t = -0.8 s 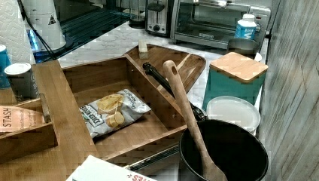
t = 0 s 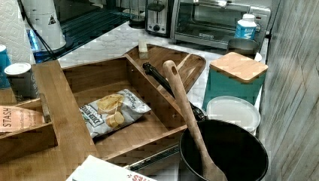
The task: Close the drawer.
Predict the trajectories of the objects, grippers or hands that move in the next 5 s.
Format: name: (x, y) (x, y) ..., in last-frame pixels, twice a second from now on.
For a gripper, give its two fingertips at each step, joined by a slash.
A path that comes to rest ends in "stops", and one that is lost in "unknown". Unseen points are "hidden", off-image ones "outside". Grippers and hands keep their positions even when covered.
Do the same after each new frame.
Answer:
wooden drawer with black handle: (125, 107) (125, 107) (125, 107) (125, 107) (124, 108) (123, 108) (114, 111) (91, 117) (69, 124) (50, 130) (44, 132)
black robot gripper: outside outside outside (186, 86)/(189, 86) (185, 90)/(188, 90) (183, 94)/(186, 95) (173, 99)/(176, 101) (152, 105)/(155, 106) (130, 110)/(133, 111) (108, 115)/(112, 116) (86, 120)/(90, 120)

